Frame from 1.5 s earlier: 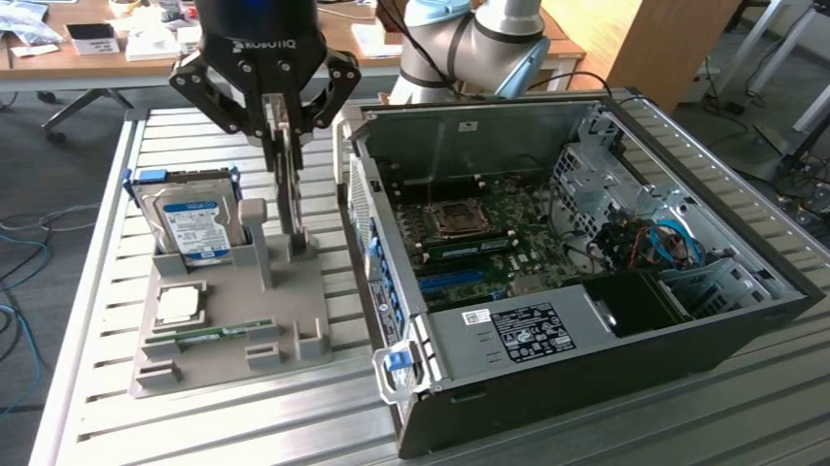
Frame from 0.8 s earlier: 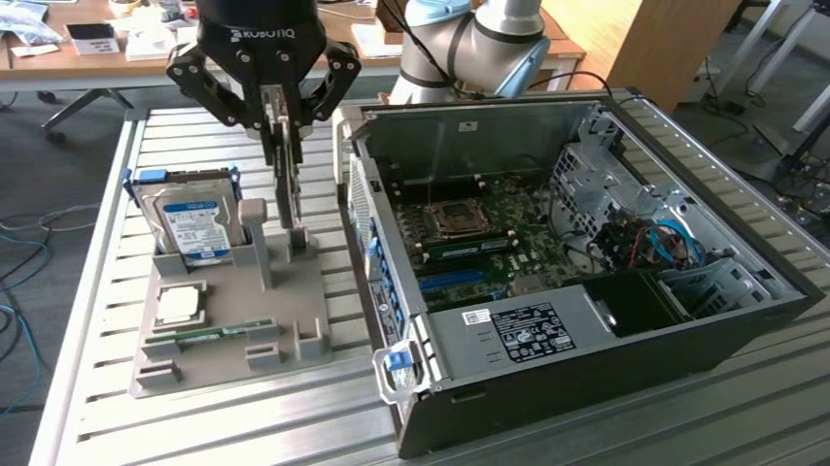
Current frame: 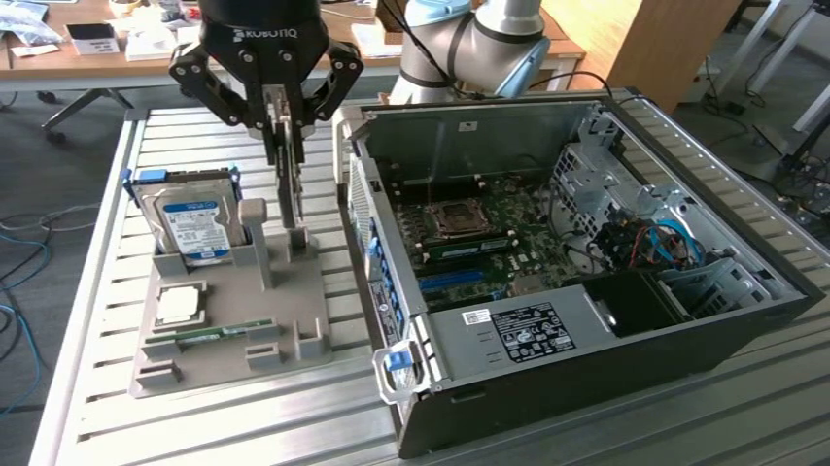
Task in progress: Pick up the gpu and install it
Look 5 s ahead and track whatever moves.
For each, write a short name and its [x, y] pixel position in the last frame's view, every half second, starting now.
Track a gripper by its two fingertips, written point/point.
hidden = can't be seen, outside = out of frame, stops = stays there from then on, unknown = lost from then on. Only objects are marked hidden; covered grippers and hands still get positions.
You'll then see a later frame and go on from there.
graphics card: [285, 168] [291, 167] [296, 166] [304, 165] [313, 164] [323, 163] [334, 161] [346, 159] [357, 158] [366, 157] [373, 156]
gripper: [296, 161]/[277, 162] [301, 161]/[281, 162] [306, 160]/[286, 161] [311, 159]/[291, 161] [318, 159]/[299, 160] [328, 158]/[309, 159] [340, 156]/[321, 158] [352, 155]/[333, 156] [362, 154]/[344, 155] [371, 153]/[353, 154] [377, 152]/[359, 154]

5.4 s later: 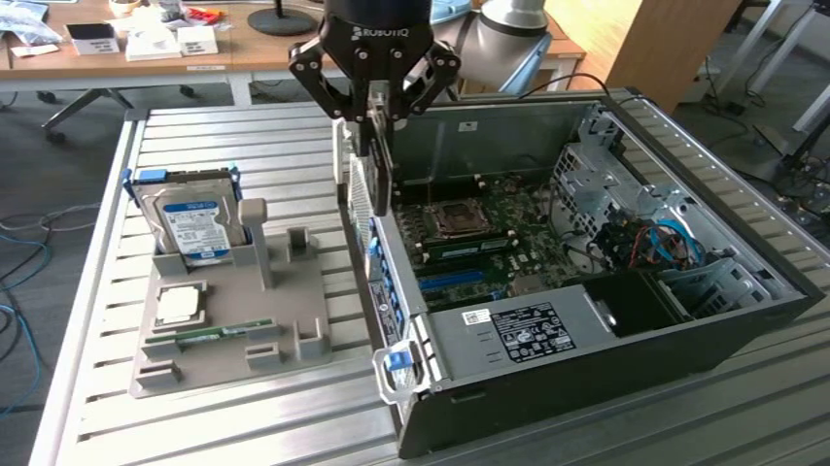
graphics card: [379, 155] [388, 154] [396, 154] [403, 153] [410, 151] [414, 151] [419, 151] [423, 150] [429, 149] [436, 148] [441, 147]
gripper: [383, 152]/[364, 153] [392, 151]/[373, 152] [400, 150]/[382, 151] [406, 149]/[389, 151] [413, 149]/[395, 150] [418, 148]/[400, 149] [422, 148]/[405, 149] [426, 147]/[409, 149] [431, 147]/[414, 148] [440, 146]/[423, 147] [448, 145]/[432, 146]

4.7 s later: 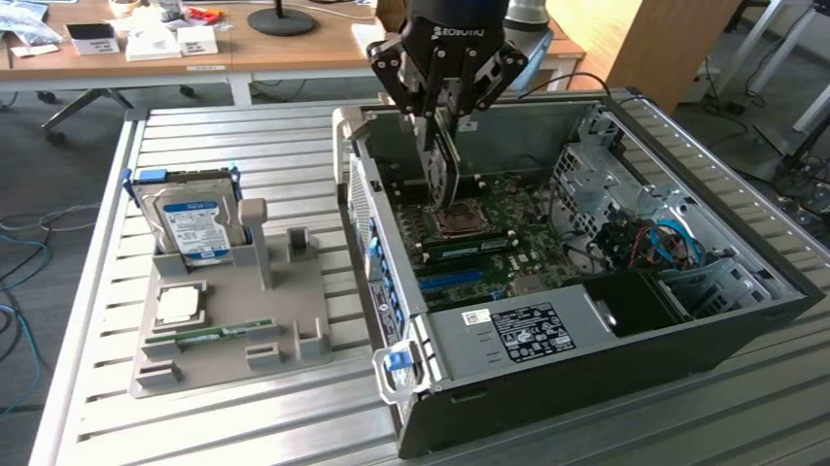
graphics card: [438, 148] [442, 147] [446, 146] [448, 146] [453, 146] [458, 145] [467, 144] [476, 143] [485, 142] [494, 141] [505, 140]
gripper: [443, 146]/[426, 147] [451, 145]/[434, 146] [451, 145]/[435, 146] [453, 144]/[436, 146] [456, 144]/[439, 145] [461, 144]/[444, 145] [468, 143]/[452, 144] [477, 142]/[461, 143] [488, 141]/[472, 142] [499, 140]/[483, 141] [511, 139]/[496, 140]

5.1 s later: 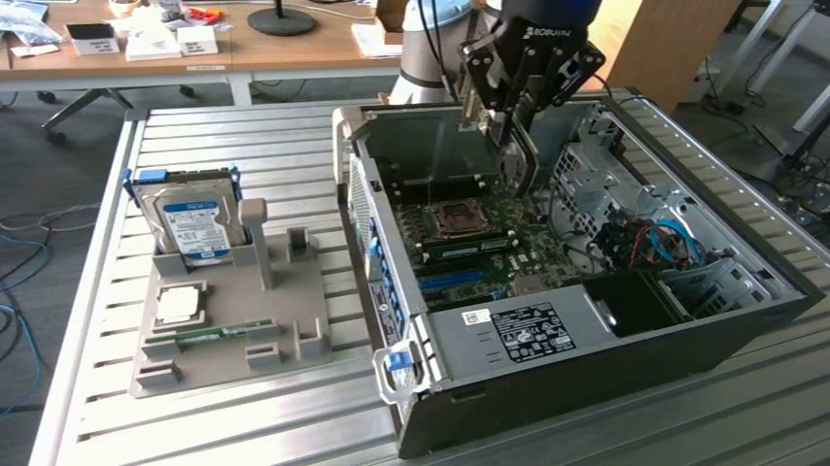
graphics card: [507, 140] [516, 139] [525, 138] [533, 137] [535, 137] [537, 137] [539, 137] [542, 137] [545, 136] stops
gripper: [513, 138]/[498, 139] [525, 137]/[510, 138] [535, 136]/[520, 137] [542, 135]/[527, 136] [543, 135]/[528, 136] [544, 135]/[529, 136] [547, 135]/[532, 136] [550, 135]/[535, 136] [553, 134]/[538, 135] stops

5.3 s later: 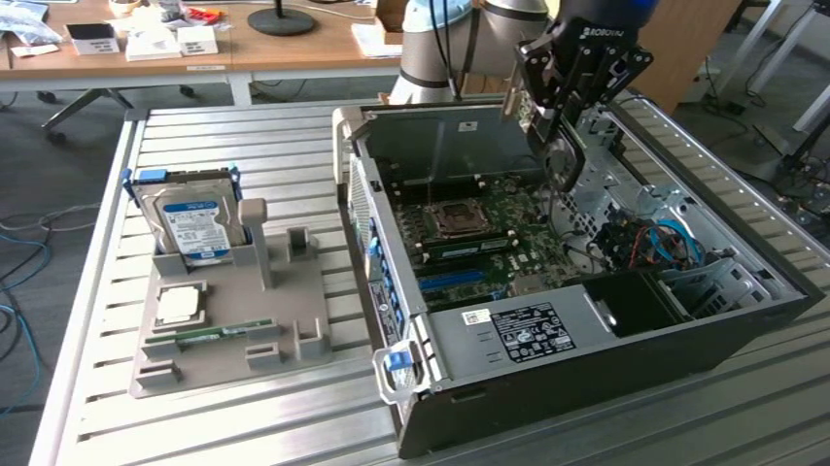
graphics card: [551, 136] [554, 135] [559, 134] [564, 134] [567, 133] [569, 133] [571, 133] [574, 133] [578, 132] stops
gripper: [561, 134]/[546, 134] [564, 133]/[549, 134] [568, 133]/[553, 134] [573, 132]/[559, 133] [577, 132]/[563, 133] [577, 132]/[563, 133] [579, 132]/[565, 133] [582, 131]/[568, 132] [586, 131]/[572, 132] [590, 130]/[577, 131] [594, 130]/[581, 131]

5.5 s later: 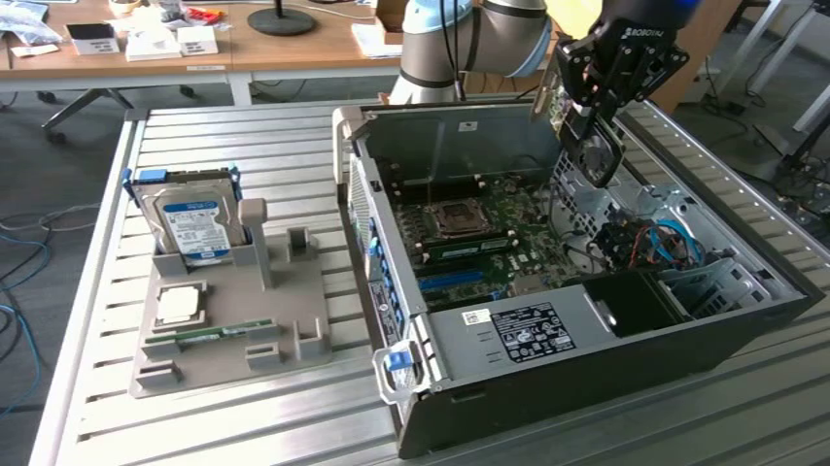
graphics card: [587, 131] [590, 130] [593, 130] [595, 130] [599, 129] [604, 129] [610, 128] [613, 127] [615, 127] [612, 129] [609, 131]
gripper: [594, 130]/[581, 131] [595, 130]/[581, 131] [597, 130]/[584, 131] [602, 129]/[589, 130] [608, 129]/[594, 130] [613, 128]/[600, 129] [620, 128]/[606, 128] stops

